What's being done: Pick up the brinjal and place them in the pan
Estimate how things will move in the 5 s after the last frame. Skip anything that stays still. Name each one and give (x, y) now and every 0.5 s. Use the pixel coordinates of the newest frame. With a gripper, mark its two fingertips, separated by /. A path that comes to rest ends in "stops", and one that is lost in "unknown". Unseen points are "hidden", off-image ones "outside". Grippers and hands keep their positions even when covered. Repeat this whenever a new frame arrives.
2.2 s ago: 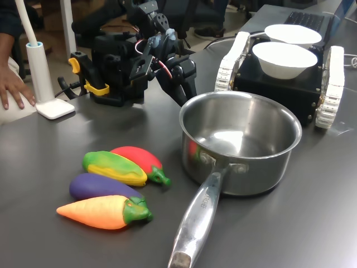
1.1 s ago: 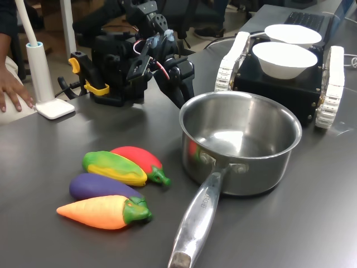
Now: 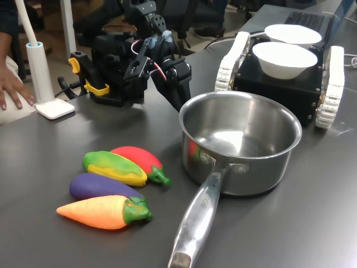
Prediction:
black robot gripper: (184, 114)/(189, 113) (180, 108)/(184, 106) (175, 98)/(178, 96) (168, 82)/(171, 80) (163, 65)/(167, 63) (159, 48)/(162, 45) (148, 41)/(152, 39) (137, 52)/(141, 49) (129, 77)/(151, 68) (123, 106)/(166, 88) (101, 127)/(146, 111)

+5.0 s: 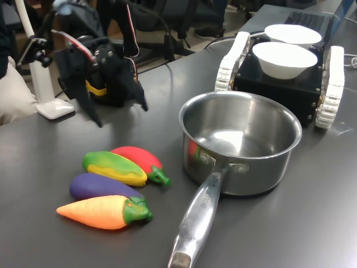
purple toy brinjal: (105, 189) (105, 189) (105, 189) (105, 190) (105, 191) (106, 192) (107, 193) (94, 197) (55, 176) (85, 116) (148, 65)
orange toy carrot: (106, 212) (106, 212) (106, 212) (106, 213) (106, 214) (105, 216) (102, 221) (77, 227) (28, 226) stops
black robot gripper: (101, 127)/(146, 111) (91, 153)/(136, 133) (80, 180)/(125, 156) (75, 196)/(120, 171) (74, 200)/(119, 178) (80, 201)/(118, 184) (95, 199)/(116, 189) (88, 199)/(102, 195) (51, 172)/(65, 178) (83, 111)/(96, 117) (145, 61)/(158, 63)

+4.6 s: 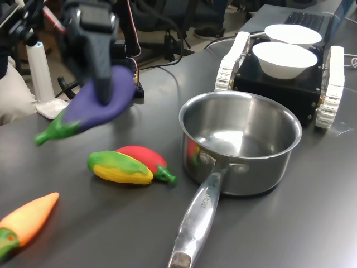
purple toy brinjal: (94, 103) (162, 55) (222, 20) (234, 49) (233, 78) (231, 92) (230, 101) (220, 114) (249, 150) (259, 152) (264, 154)
black robot gripper: (92, 98)/(104, 104) (158, 51)/(171, 53) (216, 17)/(229, 15) (224, 50)/(241, 47) (225, 77)/(239, 76) (223, 90)/(237, 91) (223, 100)/(235, 100) (214, 113)/(226, 114) (220, 115)/(244, 100) (223, 105)/(246, 82) (224, 94)/(235, 79)

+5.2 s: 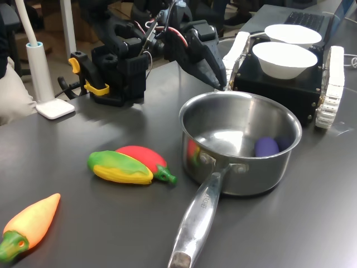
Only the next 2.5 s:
black robot gripper: (223, 90)/(225, 85) (216, 77)/(218, 73) (209, 76)/(210, 73) (202, 88)/(204, 85) (192, 103)/(196, 100) (186, 114)/(190, 112)

